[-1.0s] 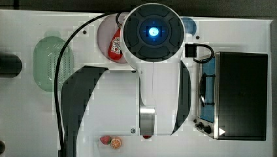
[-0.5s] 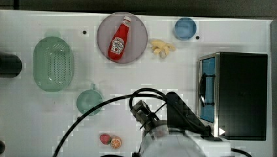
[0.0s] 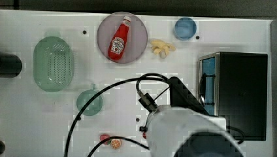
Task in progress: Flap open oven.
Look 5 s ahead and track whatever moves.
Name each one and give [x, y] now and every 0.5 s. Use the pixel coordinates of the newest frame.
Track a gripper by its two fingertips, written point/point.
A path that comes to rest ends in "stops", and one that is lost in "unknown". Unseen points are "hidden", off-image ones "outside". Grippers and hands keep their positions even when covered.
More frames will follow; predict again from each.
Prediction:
blue oven door with black handle: [208, 89] [208, 89] [208, 89] [208, 89] [208, 89] [208, 89] [208, 89] [205, 89] [194, 89] [187, 88] [184, 88]
gripper: [162, 119]/[153, 108] [168, 114]/[163, 107] [195, 105]/[188, 100] [214, 96]/[206, 94] [221, 98]/[213, 97] [215, 94]/[208, 93] [213, 92]/[206, 92] [204, 89]/[197, 89] [185, 87]/[178, 88] [175, 90]/[169, 90] [166, 93]/[161, 93]

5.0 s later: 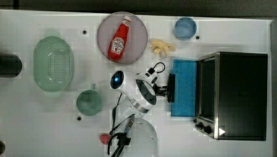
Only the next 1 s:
gripper: [166, 93]/[161, 94] [162, 90]/[157, 90] [152, 78]/[146, 75]

